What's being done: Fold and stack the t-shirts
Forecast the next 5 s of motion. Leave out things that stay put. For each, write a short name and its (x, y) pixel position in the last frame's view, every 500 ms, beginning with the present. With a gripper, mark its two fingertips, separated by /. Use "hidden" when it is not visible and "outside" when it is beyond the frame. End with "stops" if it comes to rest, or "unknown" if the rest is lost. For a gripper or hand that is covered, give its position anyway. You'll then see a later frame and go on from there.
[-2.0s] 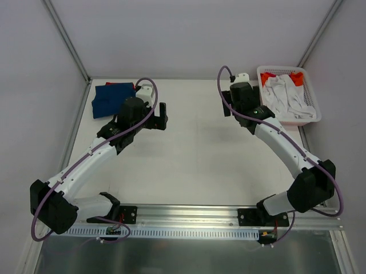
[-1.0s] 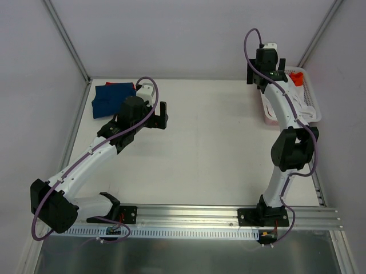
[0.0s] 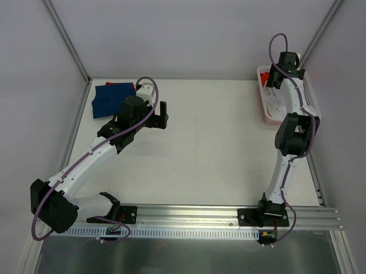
white t-shirt: (287, 99) (287, 99) (287, 99) (287, 99) (287, 98) (262, 73) (266, 128) (270, 150) (233, 103) (230, 107) (229, 118)
robot's left gripper: (147, 112)/(167, 116) (148, 113)/(168, 117) (149, 113)/(169, 118) (149, 114)/(169, 118) (151, 114)/(171, 119) (152, 115)/(172, 120) (154, 116)/(173, 121) (159, 118)/(177, 123) (176, 115)/(194, 122) (192, 113)/(208, 121) (205, 113)/(205, 114)
robot's right gripper: (275, 86)/(293, 90) (271, 81)/(288, 84) (269, 82)/(277, 83) (271, 87)/(271, 87) (268, 79)/(268, 79) (262, 44)/(262, 44) (320, 59)/(320, 59) (296, 52)/(296, 52) (254, 50)/(254, 50) (254, 47)/(254, 47) (256, 51)/(256, 51)

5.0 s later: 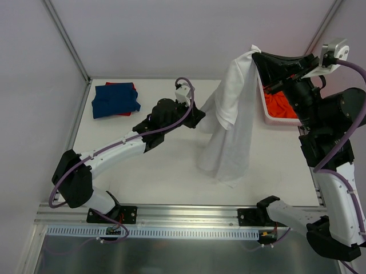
white t-shirt: (229, 119) (220, 116) (194, 115) (194, 112) (190, 124) (188, 141) (187, 146) (187, 141) (186, 138) stops
robot's left gripper: (205, 113)/(205, 113) (182, 99)/(183, 99) (148, 76)/(148, 77) (120, 62)/(121, 62) (134, 65)/(135, 65) (165, 87)/(165, 87) (163, 85)/(163, 85) (167, 77)/(167, 77) (157, 78)/(175, 80) (139, 96)/(159, 93) (135, 128)/(154, 123)
robot's right gripper: (257, 51)/(257, 51) (251, 66)/(251, 66) (247, 90)/(247, 90) (277, 75)/(277, 75) (262, 77)/(262, 77) (229, 98)/(229, 98) (225, 105)/(225, 105) (229, 98)/(229, 98) (222, 101)/(236, 100) (214, 84)/(229, 82) (196, 100)/(209, 97)

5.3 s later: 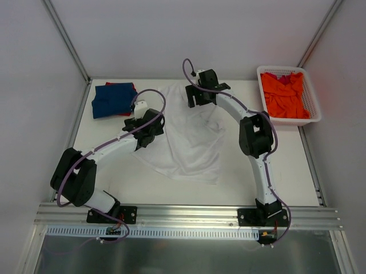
white t-shirt: (186, 137) (186, 138) (187, 147) (187, 150) (187, 151) (187, 152) (184, 163) (184, 175) (185, 178) stops
robot's left gripper: (137, 133)/(155, 128) (134, 130)/(153, 124) (133, 126)/(152, 119) (132, 124)/(152, 118) (132, 124)/(152, 118) (132, 124)/(152, 117) (131, 124)/(151, 117) (131, 125)/(152, 118) (132, 126)/(152, 119) (127, 147)/(145, 140) (116, 171)/(130, 160)
robot's right gripper: (190, 105)/(203, 102) (193, 119)/(206, 117) (207, 139)/(222, 139) (209, 161)/(225, 160) (198, 138)/(213, 132) (200, 148)/(214, 142) (197, 160)/(212, 157) (196, 187)/(213, 182) (201, 155)/(219, 150) (212, 131)/(230, 128) (210, 122)/(226, 120)

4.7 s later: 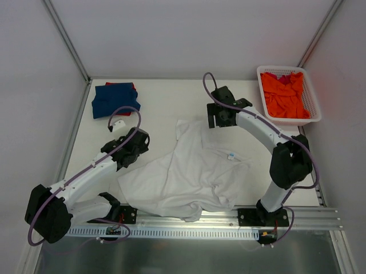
robot's left gripper: (123, 155)/(140, 146) (116, 176)/(129, 164) (116, 190)/(126, 177) (118, 183)/(126, 175) (122, 178)/(123, 177) stops
robot's right gripper: (214, 126)/(231, 124) (209, 121)/(225, 120) (208, 119)/(223, 119) (205, 120)/(220, 120) (204, 121)/(218, 120) (194, 114)/(206, 114) (185, 115)/(198, 112) (181, 122)/(192, 116) (180, 123)/(190, 117) (180, 124)/(184, 122) (183, 123)/(183, 123)

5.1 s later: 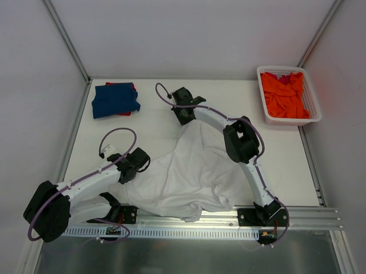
white t-shirt: (185, 178) (191, 160) (181, 130) (184, 116) (180, 116) (181, 114) (183, 111) (184, 130) (184, 154) (185, 160) (186, 161)
robot's left gripper: (124, 174)/(124, 174) (126, 142)/(127, 142) (106, 116)/(106, 116) (81, 103)/(81, 103) (58, 80)/(59, 80) (59, 78)/(60, 77) (61, 76)/(62, 76) (58, 90)/(59, 89) (92, 113)/(93, 113) (107, 125)/(108, 125) (117, 126)/(118, 126)
robot's right gripper: (184, 122)/(184, 122) (199, 93)/(199, 93) (240, 67)/(240, 67) (283, 67)/(283, 67) (296, 66)/(296, 66) (300, 64)/(300, 64) (307, 67)/(307, 67) (318, 90)/(318, 90) (279, 103)/(279, 103) (263, 114)/(263, 114) (248, 114)/(248, 114)

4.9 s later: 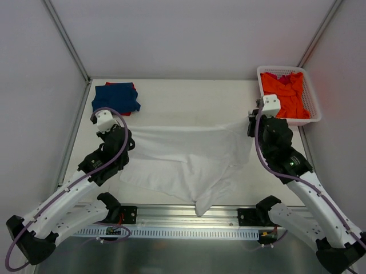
white t-shirt: (186, 162) (185, 160) (183, 158) (181, 152) (180, 146) (182, 144) (184, 142) (185, 138) stops
robot's left gripper: (116, 127)/(117, 127) (120, 119)/(121, 119) (131, 109)/(132, 109) (139, 97)/(139, 97) (140, 90)/(140, 90) (140, 95)/(140, 95) (137, 99)/(138, 99) (135, 101)/(138, 100) (124, 100)/(142, 95) (122, 117)/(141, 111) (118, 146)/(136, 139)
robot's right gripper: (251, 115)/(251, 115) (238, 113)/(238, 113) (233, 108)/(233, 108) (233, 103)/(233, 103) (232, 99)/(232, 99) (228, 90)/(228, 90) (226, 89)/(226, 89) (225, 83)/(227, 83) (224, 95)/(236, 93) (218, 93)/(233, 90) (221, 124)/(236, 121)

